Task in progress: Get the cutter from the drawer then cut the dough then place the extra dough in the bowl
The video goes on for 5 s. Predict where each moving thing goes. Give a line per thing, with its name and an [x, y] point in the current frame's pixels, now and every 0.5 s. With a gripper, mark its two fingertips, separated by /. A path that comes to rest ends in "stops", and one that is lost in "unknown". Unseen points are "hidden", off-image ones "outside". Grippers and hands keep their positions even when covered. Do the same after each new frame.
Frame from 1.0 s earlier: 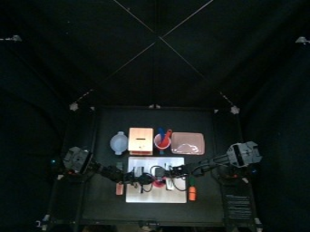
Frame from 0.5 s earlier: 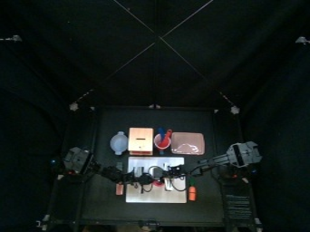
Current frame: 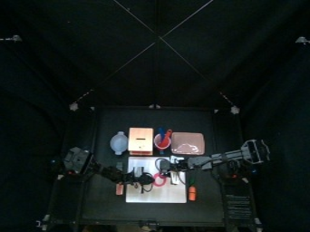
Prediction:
pink dough ring: [159, 180] [156, 179] [155, 178] [155, 178] [155, 178] [155, 178] [155, 179] [155, 179] [157, 176] [152, 166] [140, 157]
round cutter with pink dough: [163, 173] [174, 172] stops
left gripper: [155, 181]/[155, 179] [151, 180]/[151, 178] [151, 179]/[150, 176] [149, 181]/[151, 173] [149, 182]/[152, 172] [151, 181]/[153, 173] [150, 179]/[151, 175] [150, 178]/[151, 176] [153, 175]/[153, 173] [151, 164]/[151, 162] [138, 156]/[138, 154]
right gripper: [160, 170]/[161, 177] [171, 168]/[172, 174] [173, 168]/[174, 174] [171, 167]/[172, 176] [170, 166]/[170, 177] stops

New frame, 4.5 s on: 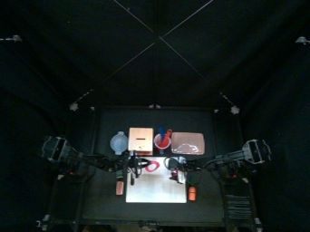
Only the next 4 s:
pink dough ring: [152, 166] [140, 157] [127, 148] [120, 143] stops
left gripper: [151, 164]/[151, 162] [138, 156]/[138, 154] [126, 147]/[124, 145] [119, 142]/[117, 140] [121, 142]/[116, 138] [122, 142]/[117, 136] [127, 145]/[118, 137] [133, 158]/[128, 151] [131, 160]/[129, 152]
right gripper: [169, 166]/[169, 178] [168, 166]/[169, 178] [168, 166]/[168, 177] [168, 166]/[168, 177] [168, 165]/[168, 177] [167, 165]/[167, 177] [161, 162]/[162, 175] [156, 162]/[155, 171] [155, 159]/[154, 168]

